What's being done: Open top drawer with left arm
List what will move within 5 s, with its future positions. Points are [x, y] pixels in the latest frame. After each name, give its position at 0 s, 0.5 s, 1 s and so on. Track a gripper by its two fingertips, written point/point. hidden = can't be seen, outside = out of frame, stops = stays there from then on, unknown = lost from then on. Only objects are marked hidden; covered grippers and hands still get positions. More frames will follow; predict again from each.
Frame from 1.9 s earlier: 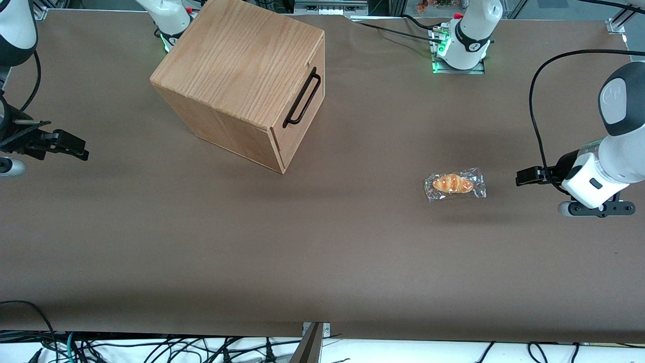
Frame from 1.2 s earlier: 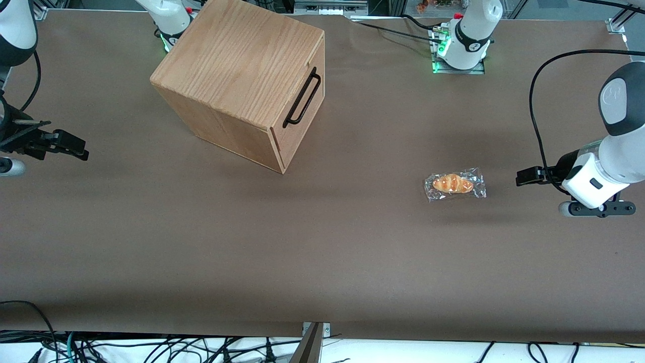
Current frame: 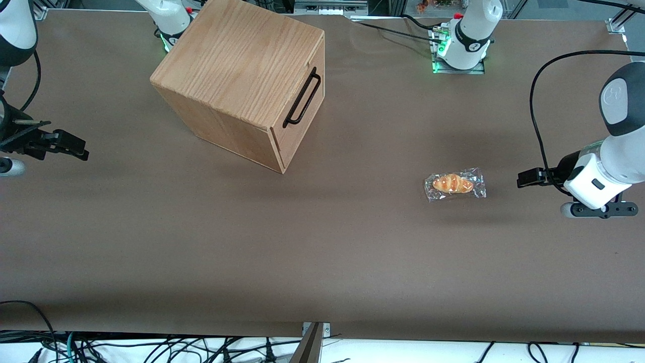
gripper: [520, 184]/[556, 183] [516, 185]/[551, 185] [498, 183]/[533, 185] [457, 172]/[493, 179] [413, 154]/[448, 162] [366, 130]/[400, 139] [332, 121]/[364, 132] [306, 110]/[336, 123] [306, 113]/[335, 125] [302, 110]/[330, 123] [300, 110]/[328, 123]

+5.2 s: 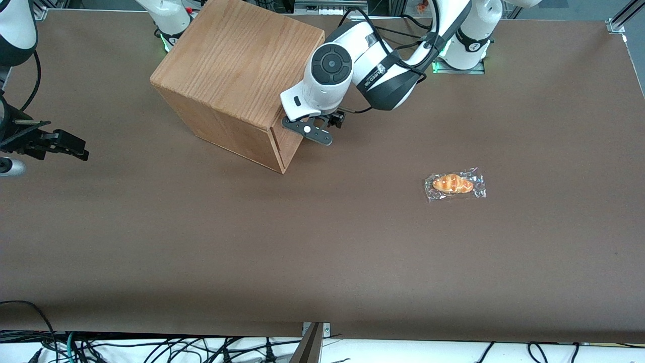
wooden top drawer with black handle: [255, 83] [255, 83] [256, 83] [260, 85] [264, 87] [273, 90] [281, 93] [286, 95] [290, 97] [295, 99] [300, 101]
gripper: [300, 110]/[328, 123] [300, 112]/[328, 125] [300, 113]/[328, 125] [302, 114]/[330, 126] [310, 117]/[338, 129] [318, 120]/[346, 131] [327, 124]/[355, 135] [331, 126]/[360, 138] [336, 129]/[364, 140] [338, 133]/[366, 144] [339, 133]/[367, 145]

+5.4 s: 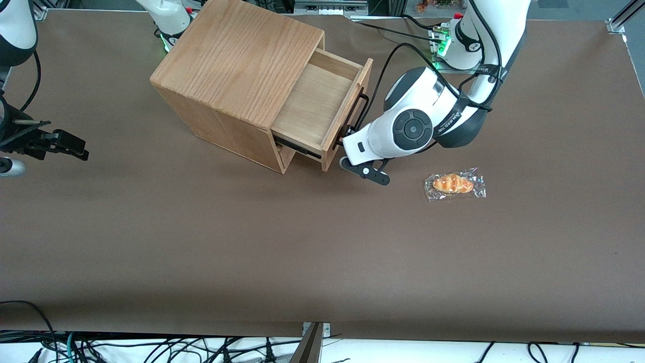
wooden top drawer with black handle: [304, 103] [310, 105] [316, 107] [321, 109] [324, 110] stops
gripper: [347, 139]/[375, 151] [351, 140]/[378, 153] [356, 143]/[384, 155] [365, 148]/[393, 160] [369, 149]/[397, 160] [367, 145]/[395, 157] [380, 144]/[409, 155] [421, 160]/[452, 167] [445, 167]/[478, 173] [482, 178]/[518, 181] [511, 181]/[548, 184]

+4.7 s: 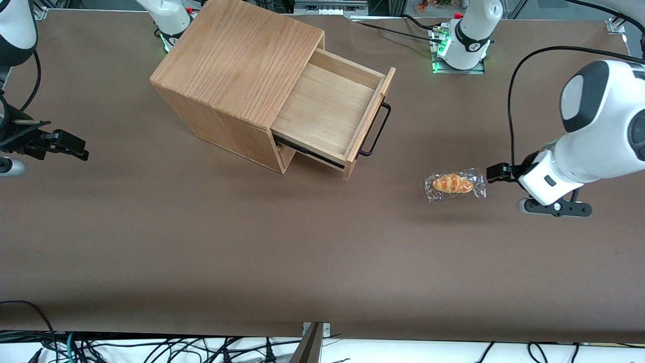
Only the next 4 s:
gripper: [490, 179]/[526, 182] [519, 181]/[556, 184] [530, 182]/[568, 185] [530, 180]/[566, 186] [536, 180]/[573, 186] [540, 179]/[577, 186] [541, 180]/[578, 186] [543, 181]/[580, 184] [548, 182]/[585, 183]

